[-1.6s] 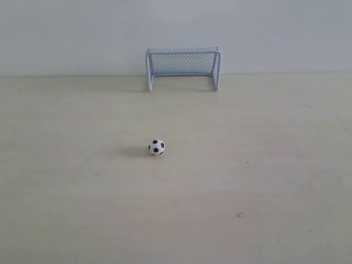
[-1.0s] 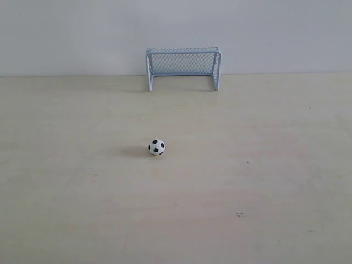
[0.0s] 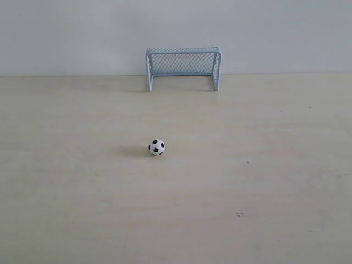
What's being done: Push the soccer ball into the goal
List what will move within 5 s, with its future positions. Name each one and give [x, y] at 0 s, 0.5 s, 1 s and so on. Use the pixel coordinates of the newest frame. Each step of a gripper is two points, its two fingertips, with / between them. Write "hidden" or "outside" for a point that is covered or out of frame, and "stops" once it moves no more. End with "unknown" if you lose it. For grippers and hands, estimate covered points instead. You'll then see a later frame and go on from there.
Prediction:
robot's right gripper: outside outside outside outside outside outside outside outside outside [346, 69]/[346, 69] [326, 68]/[326, 68]

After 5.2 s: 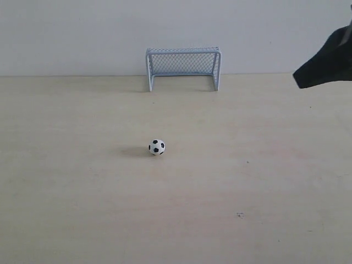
robot's right gripper: [299, 79]/[299, 79] [238, 98]/[238, 98] [199, 96]/[199, 96] [182, 104]/[182, 104] [177, 111]/[177, 111] [161, 113]/[161, 113] [157, 126]/[157, 126] [158, 142]/[158, 142] [155, 154]/[155, 154] [154, 157]/[154, 157] [150, 161]/[150, 161]

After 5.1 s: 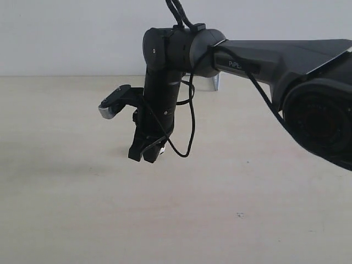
black and white soccer ball: [157, 147] [157, 147] [157, 147] [157, 147] [157, 147] [161, 136] [177, 96] [187, 81] [193, 97] [199, 116] [207, 143]
robot's right gripper: [149, 161]/[149, 161] [150, 165]/[150, 165] [151, 161]/[151, 161] [146, 165]/[146, 165] [145, 167]/[145, 167] [153, 156]/[153, 156] [157, 133]/[157, 133] [161, 125]/[161, 125] [166, 116]/[166, 116] [167, 99]/[167, 99] [188, 100]/[188, 100]

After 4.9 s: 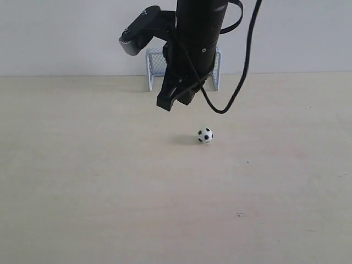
black and white soccer ball: [205, 135] [216, 172] hidden hidden hidden hidden hidden hidden hidden hidden hidden
robot's right gripper: [184, 100]/[184, 100] [217, 107]/[217, 107] [245, 113]/[245, 113] [276, 126]/[276, 126] [308, 133]/[308, 133] [335, 127]/[335, 127] outside outside outside outside outside

